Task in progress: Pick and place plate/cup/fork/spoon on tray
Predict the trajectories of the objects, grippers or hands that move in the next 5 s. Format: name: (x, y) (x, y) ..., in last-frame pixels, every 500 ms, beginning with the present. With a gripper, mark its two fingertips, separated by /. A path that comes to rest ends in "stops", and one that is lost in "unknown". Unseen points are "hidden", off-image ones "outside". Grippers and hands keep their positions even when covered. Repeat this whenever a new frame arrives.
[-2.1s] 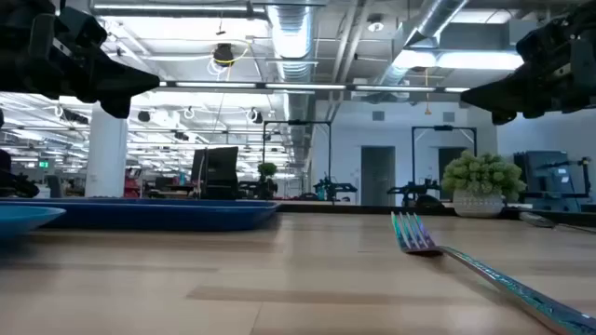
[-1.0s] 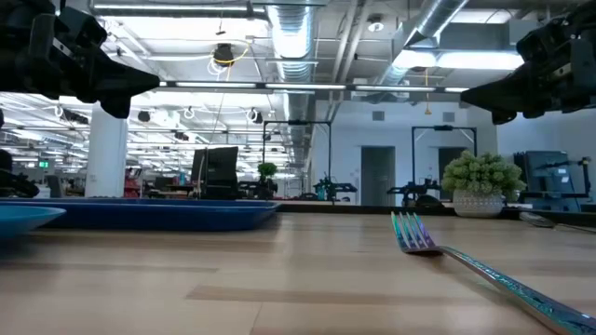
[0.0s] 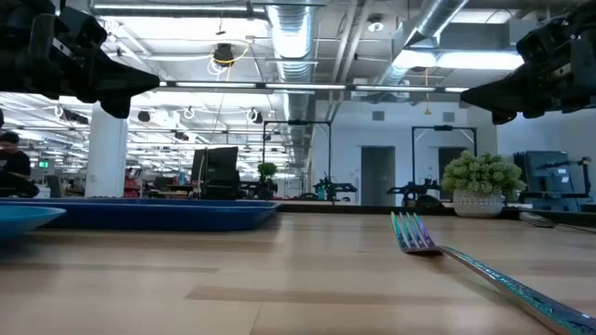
robot's left gripper: (159, 84)/(159, 84) (163, 69)/(163, 69) (169, 141)/(169, 141) (192, 144)/(192, 144) (235, 148)/(234, 148) (284, 169)/(286, 165) (269, 202)/(286, 202) (262, 204)/(282, 206) (267, 212)/(282, 213) (276, 210)/(279, 210) (294, 199)/(294, 199)

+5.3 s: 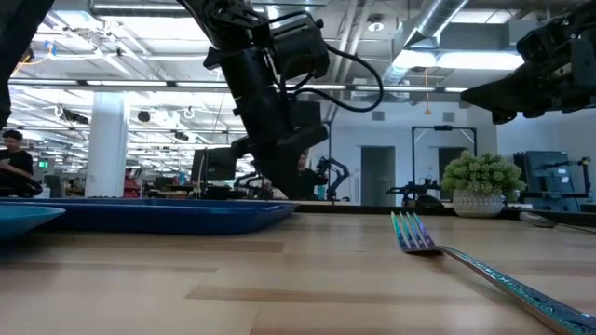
dark blue tray: (142, 216) (141, 216) (140, 216) (142, 216) (143, 216) (148, 217) (155, 219) (155, 219) (155, 219) (161, 219) (258, 203)
robot's left gripper: (294, 196)/(295, 196) (280, 196)/(299, 197) (277, 218)/(293, 223) (288, 206)/(289, 206) (273, 186)/(273, 186) (255, 225)/(255, 225) (302, 196)/(302, 196) (247, 175)/(247, 175) (253, 202)/(252, 203) (255, 211)/(254, 211) (269, 179)/(269, 179)

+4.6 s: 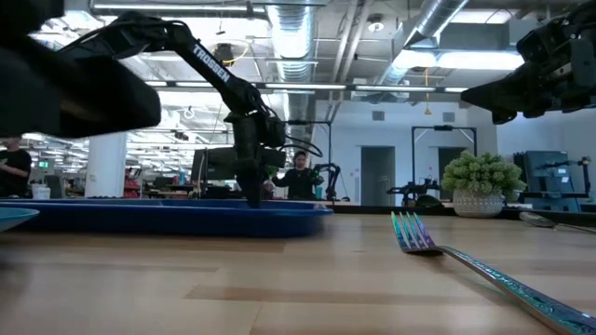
dark blue tray: (162, 219) (282, 199) (309, 198) (298, 187) (279, 180) (287, 191) (285, 194) (300, 205) (315, 216) (325, 222) (328, 222)
robot's left gripper: (255, 209)/(254, 209) (269, 172)/(270, 172) (262, 176)/(263, 175) (232, 156)/(233, 156) (201, 149)/(202, 148) (191, 161)/(192, 160) (178, 173)/(180, 172) (178, 172)/(179, 171) (185, 199)/(188, 198) (185, 209)/(194, 206) (188, 193)/(192, 192)
robot's right gripper: (463, 97)/(461, 98) (463, 97)/(461, 98) (463, 97)/(461, 98) (463, 97)/(461, 98) (463, 97)/(461, 98) (463, 97)/(461, 98) (463, 97)/(461, 98) (463, 97)/(461, 98) (463, 97)/(461, 99) (461, 92)/(460, 94) (463, 62)/(461, 65)

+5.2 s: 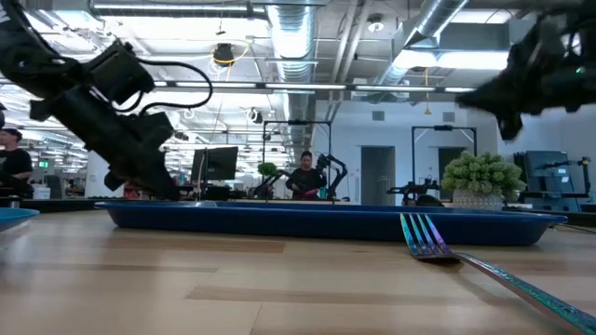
dark blue tray: (329, 222) (329, 222) (325, 222) (322, 221) (331, 221) (324, 221) (317, 221) stops
robot's left gripper: (180, 197)/(180, 197) (180, 191)/(182, 189) (165, 202)/(168, 201) (162, 204)/(162, 204) (157, 205)/(157, 205) (153, 207)/(153, 207) (137, 213)/(137, 213) (133, 182)/(133, 182) (162, 131)/(162, 131) (165, 113)/(165, 113) (167, 115)/(167, 115)
robot's right gripper: (455, 100)/(455, 102) (482, 184)/(491, 195) (484, 211)/(497, 220) (474, 210)/(481, 216) (474, 214)/(481, 218) (477, 215)/(483, 219) (459, 199)/(465, 205) (461, 200)/(466, 205) (489, 182)/(490, 183) (502, 178)/(503, 180) (555, 207)/(566, 206)

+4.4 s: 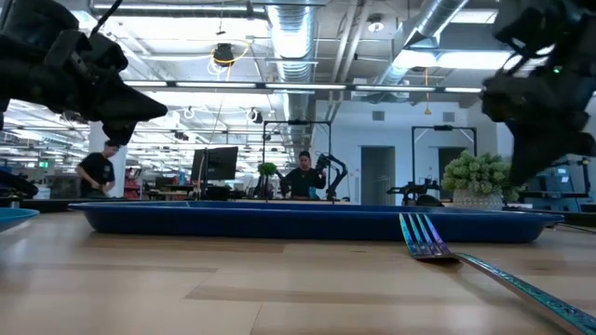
metal spoon: (557, 224) (557, 224) (557, 224) (542, 216) (506, 194) (469, 173) (442, 185) (436, 209) stops
robot's left gripper: (165, 111)/(165, 111) (167, 114)/(167, 114) (164, 125)/(164, 125) (164, 125)/(164, 125) (165, 125)/(165, 125) (168, 119)/(168, 119) stops
robot's right gripper: (510, 183)/(512, 184) (563, 204)/(570, 204) (558, 225)/(574, 222) (546, 232)/(556, 231) (536, 227)/(538, 227) (461, 170)/(463, 171) (437, 196)/(439, 196) (433, 218)/(435, 218) (441, 216)/(443, 216) (439, 216)/(441, 216) (434, 217)/(438, 217)

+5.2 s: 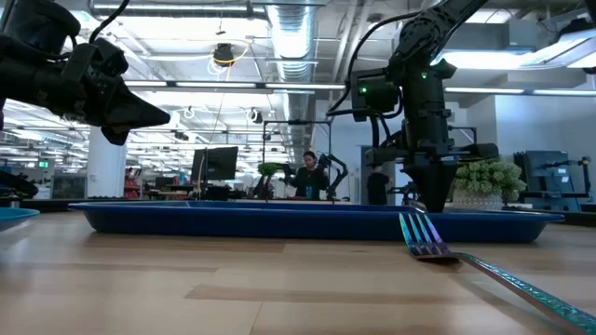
robot's right gripper: (435, 217)/(438, 217) (431, 217)/(434, 217) (433, 221)/(438, 221) (432, 222)/(441, 221) (443, 221)/(452, 220) (442, 221)/(451, 220) (443, 217)/(452, 216) (421, 189)/(428, 188) (380, 167)/(381, 167) (475, 121)/(480, 123) outside

